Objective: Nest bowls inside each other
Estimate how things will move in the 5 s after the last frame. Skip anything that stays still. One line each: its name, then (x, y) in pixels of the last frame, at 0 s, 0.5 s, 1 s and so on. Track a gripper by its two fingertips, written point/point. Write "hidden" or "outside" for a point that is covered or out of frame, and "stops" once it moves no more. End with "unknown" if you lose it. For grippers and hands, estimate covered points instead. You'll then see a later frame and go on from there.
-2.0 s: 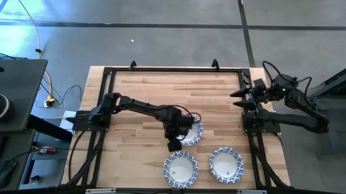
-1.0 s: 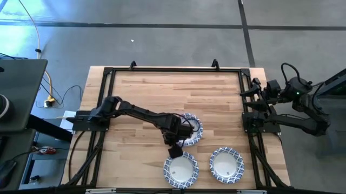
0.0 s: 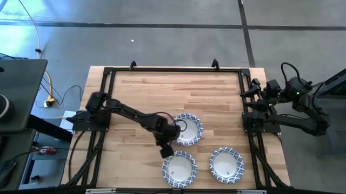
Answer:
robot's left gripper: (165, 149)/(167, 156) (166, 147)/(169, 153) (168, 149)/(171, 154) (169, 150)/(172, 155) (171, 154)/(173, 159) (171, 155)/(172, 158) (169, 159)/(170, 161) (171, 159)/(172, 161) stops

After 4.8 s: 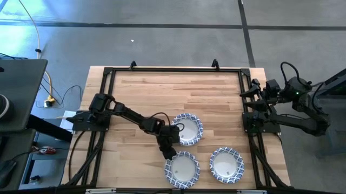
blue patterned paper bowl: (182, 170) (185, 157) (188, 144) (189, 135) (189, 131) (189, 128) stops
robot's left gripper: (171, 160)/(171, 161) (175, 155)/(176, 156) (177, 140)/(177, 141) (177, 124)/(177, 124) (175, 119)/(176, 119) (174, 118)/(177, 119) (164, 119)/(168, 122) (162, 121)/(165, 125) (159, 122)/(161, 126) stops
robot's right gripper: (243, 103)/(239, 96) (243, 103)/(239, 96) (242, 104)/(239, 96) (242, 103)/(238, 96) (241, 102)/(238, 95) (241, 102)/(238, 95) (238, 110)/(236, 105) (241, 122)/(242, 120) (237, 130)/(237, 128) (234, 130)/(233, 127) (231, 135)/(231, 132)

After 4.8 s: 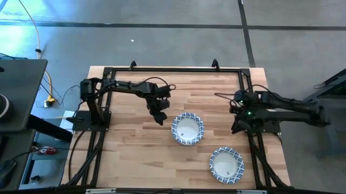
robot's right gripper: (233, 133)/(232, 130) (230, 140)/(230, 136) (226, 145)/(225, 141) (224, 148)/(223, 143) (222, 148)/(222, 145) (223, 148)/(222, 146) (221, 150)/(221, 147) stops

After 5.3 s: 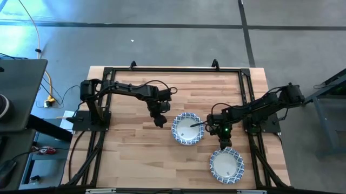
blue patterned paper bowl: (227, 165) (226, 166) (226, 167) (225, 168) (222, 166) (217, 162) (210, 151) (201, 134) (194, 122) (191, 125) (188, 128)
robot's left gripper: (160, 123)/(162, 128) (160, 121)/(162, 126) (159, 120)/(162, 125) (157, 119)/(159, 124) (155, 117)/(157, 121) (153, 116)/(155, 121) (149, 118)/(151, 122) (148, 116)/(150, 121) (148, 114)/(150, 118) (148, 112)/(150, 117) (148, 110)/(150, 115)
robot's right gripper: (222, 150)/(221, 148) (222, 149)/(222, 149) (222, 150)/(222, 150) (221, 151)/(221, 151) (219, 152)/(219, 152) (215, 148)/(215, 148) (211, 137)/(211, 137) (206, 120)/(206, 120) (200, 107)/(200, 107) (194, 115)/(194, 115) (192, 113)/(192, 113)

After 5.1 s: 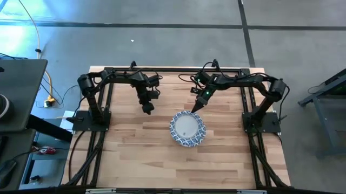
robot's left gripper: (148, 110)/(149, 115) (148, 111)/(150, 115) (149, 111)/(150, 115) (150, 109)/(152, 113) (167, 91)/(167, 96) (172, 70)/(171, 78) (174, 66)/(176, 75) (174, 65)/(177, 74) (163, 63)/(167, 72) (158, 72)/(161, 81) (155, 77)/(158, 85)
robot's right gripper: (192, 113)/(192, 113) (192, 114)/(192, 114) (192, 114)/(192, 113) (194, 104)/(194, 102) (198, 94)/(198, 89) (204, 82)/(204, 76) (213, 70)/(213, 63) (217, 67)/(220, 60) (220, 74)/(222, 67) (218, 83)/(220, 76) (212, 89)/(214, 83)

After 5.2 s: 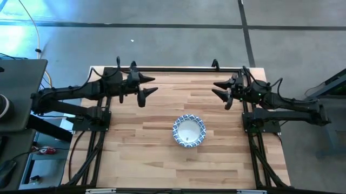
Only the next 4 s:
robot's right gripper: (212, 90)/(213, 84) (211, 92)/(213, 86) (211, 90)/(213, 85) (213, 92)/(217, 87) (209, 96)/(212, 91) (211, 100)/(213, 94) (215, 102)/(216, 96) (215, 106)/(216, 100) (215, 108)/(215, 103)

